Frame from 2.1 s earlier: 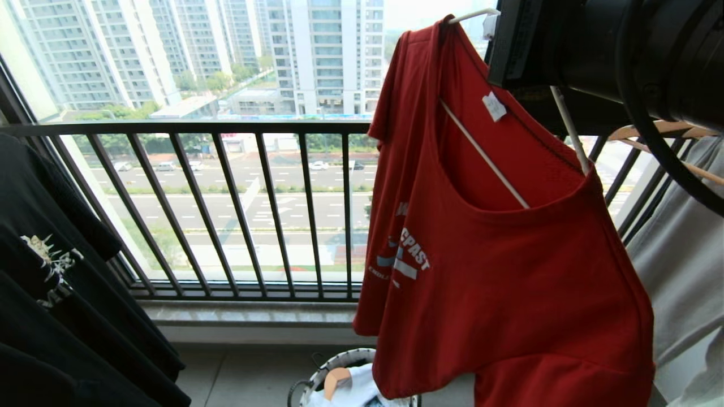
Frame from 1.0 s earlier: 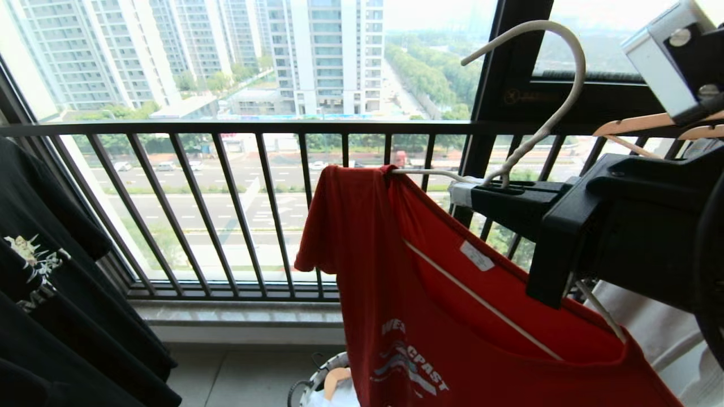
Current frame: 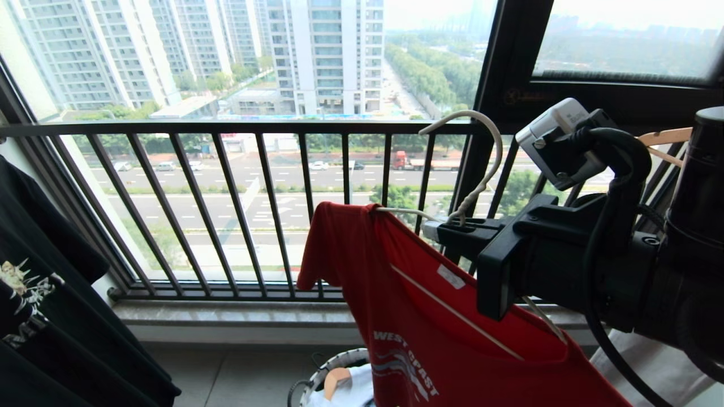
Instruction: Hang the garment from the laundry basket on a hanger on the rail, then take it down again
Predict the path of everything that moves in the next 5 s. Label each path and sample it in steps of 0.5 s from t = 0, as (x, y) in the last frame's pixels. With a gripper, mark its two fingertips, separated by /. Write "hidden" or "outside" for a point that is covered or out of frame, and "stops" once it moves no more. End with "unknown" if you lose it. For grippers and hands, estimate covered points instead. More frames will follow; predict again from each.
red printed T-shirt: (439, 328) (429, 328) (423, 327) (416, 334) (378, 346) (368, 350) (372, 342) (376, 334) (379, 328) (377, 330) (372, 336)
white wire hanger: (473, 277) (455, 279) (450, 276) (438, 287) (400, 318) (393, 325) (396, 309) (399, 294) (399, 284) (392, 291) (383, 291)
robot's left gripper: outside outside outside (218, 318)/(219, 320) (304, 273)/(327, 283) (290, 259)/(336, 277) (292, 264)/(321, 276) (297, 255)/(299, 256) (248, 220)/(250, 220) (245, 210)/(247, 210) (254, 217)/(256, 217)
robot's right gripper: (427, 227)/(430, 225) (415, 231)/(418, 228) (414, 223)/(417, 221) (403, 238)/(405, 236) (367, 276)/(370, 273) (365, 280)/(368, 277) (370, 269)/(373, 266) (385, 247)/(388, 245) (394, 242)/(397, 240) (392, 251)/(394, 249) (383, 266)/(385, 264)

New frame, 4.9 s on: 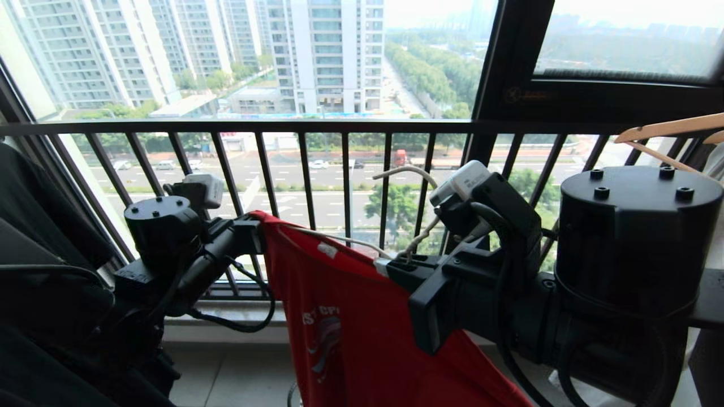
red printed T-shirt: (373, 333) (366, 342) (350, 353) (305, 351) (322, 355) (328, 364) (334, 374) (335, 382) (340, 392) stops
white wire hanger: (387, 296) (373, 275) (371, 241) (381, 227) (395, 222) (405, 218) (411, 216) (411, 217) (411, 217) (423, 225) (448, 213)
robot's left gripper: (251, 212)/(252, 212) (269, 235)/(271, 235) (299, 263)/(301, 264) (307, 277)/(308, 278) (312, 284)/(313, 285) (321, 299)/(322, 300) (310, 314)/(331, 328) (305, 320)/(335, 343) (296, 328)/(333, 351) (286, 323)/(310, 336) (268, 271)/(270, 272)
robot's right gripper: (385, 263)/(388, 261) (373, 252)/(377, 250) (365, 205)/(368, 204) (371, 198)/(374, 197) (388, 193)/(391, 192) (400, 188)/(402, 187) (401, 188)/(403, 187) (400, 189)/(403, 188) (401, 188)/(404, 187) (404, 203)/(406, 202) (434, 199)/(437, 198)

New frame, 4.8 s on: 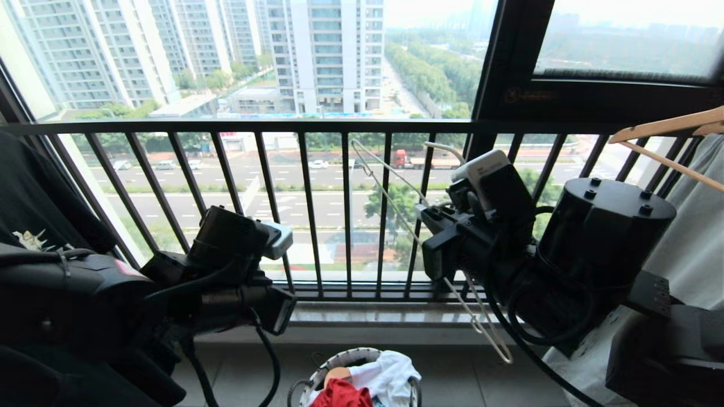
white wire hanger: (437, 235) (465, 181) (494, 126) (499, 111) (500, 111) (495, 115) (472, 114) (445, 115) (485, 127) (505, 129) (489, 122)
robot's left gripper: (285, 295)/(287, 296) (225, 238)/(227, 238) (190, 222)/(192, 223) (185, 222)/(187, 223) (175, 220)/(178, 221) (171, 218)/(174, 219) (171, 218)/(173, 219) (175, 221)/(177, 223) (177, 224)/(180, 225) (183, 230)/(186, 231) (216, 261)/(218, 262)
robot's right gripper: (419, 207)/(422, 205) (458, 154)/(462, 152) (482, 66)/(486, 65) (485, 31)/(490, 30) (465, 51)/(469, 50) (458, 47)/(462, 45) (433, 74)/(436, 72) (418, 91)/(446, 71) (416, 100)/(476, 62) (480, 107)/(560, 57) (619, 125)/(684, 72)

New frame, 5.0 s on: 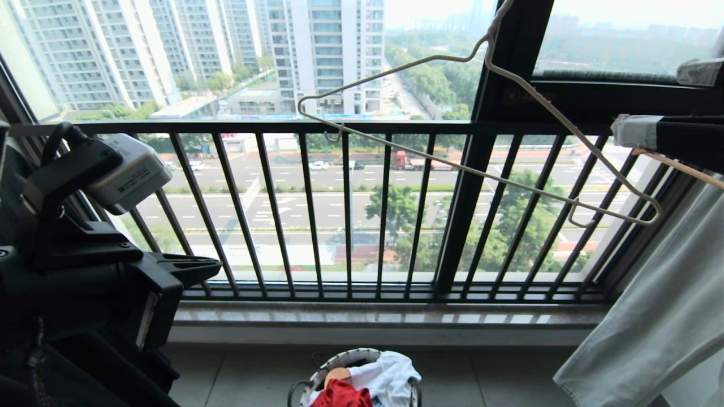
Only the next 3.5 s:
white wire hanger: (489, 122) (478, 135) (490, 138) (503, 140) (530, 149) (532, 159) (481, 170) (450, 168)
robot's left gripper: (216, 261)/(218, 262) (210, 300)/(212, 302) (146, 336)/(149, 338) (31, 367)/(34, 368) outside outside outside outside
robot's right gripper: (619, 125)/(684, 72) (511, 22)/(511, 22) outside outside outside outside outside outside

